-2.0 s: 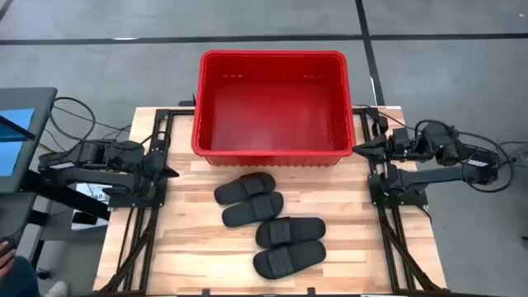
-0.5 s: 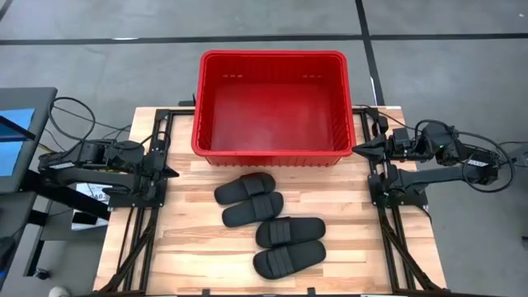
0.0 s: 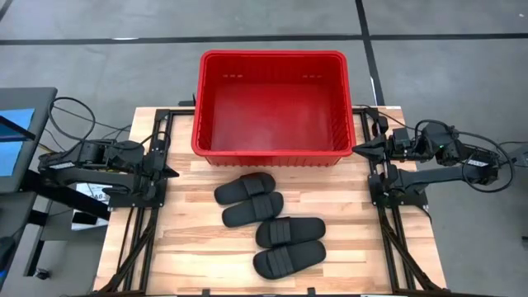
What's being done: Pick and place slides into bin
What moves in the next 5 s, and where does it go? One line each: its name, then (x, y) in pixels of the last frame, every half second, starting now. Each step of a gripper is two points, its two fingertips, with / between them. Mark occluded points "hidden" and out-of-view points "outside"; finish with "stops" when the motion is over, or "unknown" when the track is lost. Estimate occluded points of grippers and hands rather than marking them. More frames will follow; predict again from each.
robot's left gripper: (180, 176)/(180, 176) (180, 176)/(180, 176) (180, 176)/(180, 176) (189, 169)/(189, 169) (191, 175)/(191, 175) (222, 175)/(222, 175) (220, 182)/(220, 182) (212, 196)/(212, 196) (214, 203)/(214, 203) (213, 201)/(213, 201) (218, 197)/(218, 197)

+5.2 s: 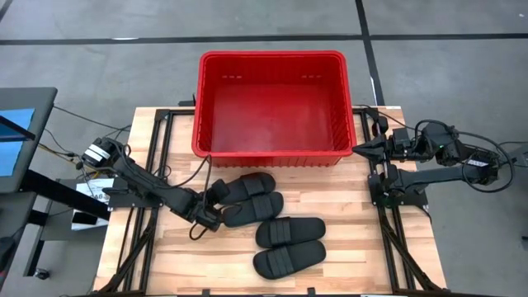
black slide sandal: (245, 188) (245, 188) (245, 188) (245, 188) (246, 186) (243, 186) (236, 189) (234, 190) (238, 178) (241, 166) (235, 132)
robot's left gripper: (219, 196)/(217, 198) (221, 200)/(218, 203) (219, 197)/(215, 200) (221, 197)/(218, 199) (220, 197)/(219, 198) (217, 198)/(217, 198) (209, 200)/(208, 200) (203, 208)/(203, 208) (197, 205)/(197, 205) (209, 197)/(208, 197) (206, 137)/(206, 137)

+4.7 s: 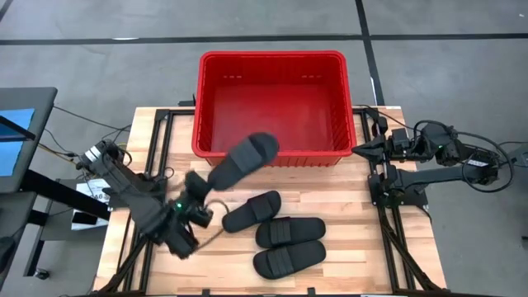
black slide sandal: (243, 162) (231, 113) (219, 64) (219, 74) (224, 98) (224, 111) (225, 116) stops
robot's left gripper: (213, 180)/(213, 181) (198, 115)/(198, 115) (225, 87)/(225, 87) (236, 109)/(237, 109) (228, 118)/(228, 119) (224, 129)/(224, 129) (226, 133)/(226, 133) (226, 133)/(227, 135) (226, 132)/(227, 137) stops

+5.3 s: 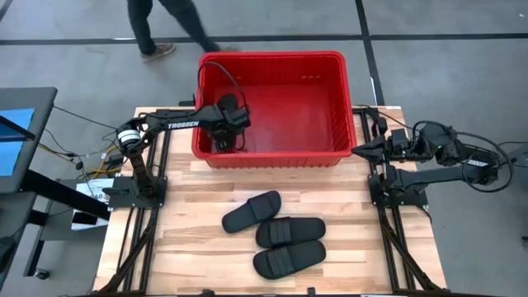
robot's left gripper: (221, 133)/(223, 142) (219, 133)/(221, 142) (225, 126)/(226, 135) (222, 121)/(223, 130) (220, 115)/(221, 126) (214, 115)/(214, 126) (221, 150)/(216, 162) (224, 184)/(216, 194) (228, 200)/(221, 209) (230, 209)/(223, 219) (233, 211)/(226, 220)

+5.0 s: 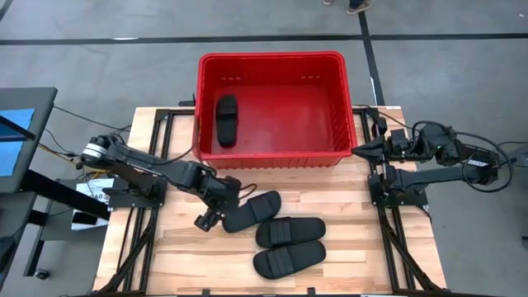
robot's left gripper: (233, 211)/(226, 220) (224, 216)/(217, 224) (219, 214)/(211, 221) (222, 215)/(215, 222) (232, 226)/(223, 232) (232, 224)/(224, 231) (231, 225)/(223, 232) (231, 227)/(222, 233) (230, 227)/(221, 233) (230, 227)/(222, 233) (226, 229)/(225, 229)

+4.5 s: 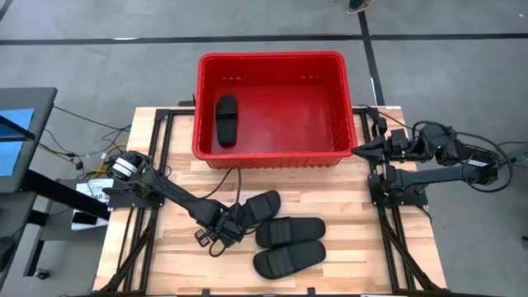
black slide sandal: (252, 211) (251, 211) (250, 210) (246, 209) (240, 208) (239, 207) (247, 206) (261, 197) (267, 163) (257, 114) (249, 116)
robot's left gripper: (230, 227)/(222, 233) (226, 229)/(225, 229) (225, 228)/(224, 228) (217, 226)/(217, 226) (211, 225)/(211, 225) (212, 225)/(212, 225) (218, 225)/(218, 225) (229, 220)/(229, 220) (240, 183)/(240, 183) (244, 137)/(244, 137) (243, 132)/(243, 132)

